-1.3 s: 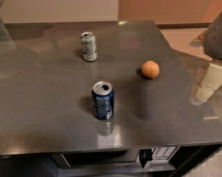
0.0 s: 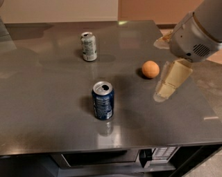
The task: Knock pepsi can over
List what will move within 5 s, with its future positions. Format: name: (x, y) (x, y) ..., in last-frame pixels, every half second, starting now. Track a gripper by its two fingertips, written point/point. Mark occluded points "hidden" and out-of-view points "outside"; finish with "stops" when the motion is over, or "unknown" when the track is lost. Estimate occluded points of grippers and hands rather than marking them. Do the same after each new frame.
blue Pepsi can: (103, 101) (103, 101) (103, 101) (103, 101) (103, 101) (104, 99) (111, 94) (121, 86) (129, 86) (131, 89) (131, 92)
robot gripper with beige fingers: (158, 100)/(155, 44) (133, 109)/(130, 53) (116, 117)/(113, 61) (106, 122)/(103, 69) (102, 120)/(100, 76) (100, 109)/(98, 82) (105, 99)/(104, 78) (115, 91)/(113, 69) (123, 91)/(121, 68) (125, 94)/(123, 71) (125, 99)/(122, 75)

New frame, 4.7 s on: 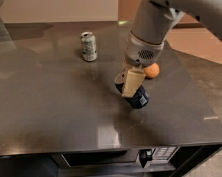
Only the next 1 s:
blue Pepsi can: (132, 90) (131, 92) (129, 93)
robot gripper with beige fingers: (126, 96)/(123, 73) (124, 99)/(122, 76) (123, 101)/(121, 77)

